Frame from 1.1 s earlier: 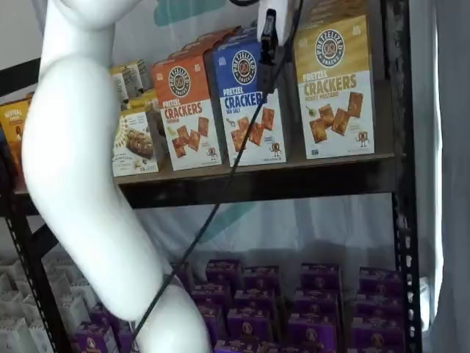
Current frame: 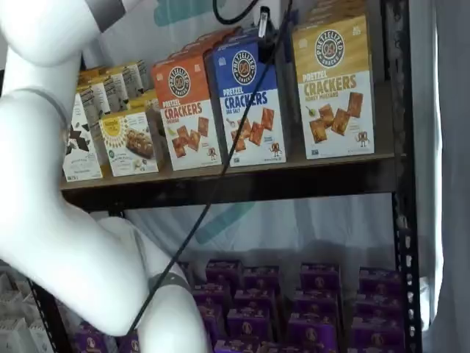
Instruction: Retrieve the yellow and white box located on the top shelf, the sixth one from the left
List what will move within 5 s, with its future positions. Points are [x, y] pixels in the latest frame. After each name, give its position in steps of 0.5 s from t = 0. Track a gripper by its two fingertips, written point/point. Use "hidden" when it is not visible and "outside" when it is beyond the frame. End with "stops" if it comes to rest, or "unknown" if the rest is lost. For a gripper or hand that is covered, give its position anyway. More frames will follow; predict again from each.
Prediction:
yellow and white cracker box: [335, 88] [335, 88] [335, 88] [335, 88] [335, 89] [334, 89] [334, 90] [333, 90] [332, 89] [330, 88] [324, 90]
robot gripper: [267, 63]/[288, 39] [294, 50]/[311, 27] [305, 48]/[320, 26] [311, 52]/[326, 30] [316, 55]/[328, 34] [317, 56]/[327, 39] [319, 57]/[326, 44] [319, 57]/[325, 45] [318, 55]/[324, 44] [317, 52]/[323, 42] [310, 54]/[317, 43]

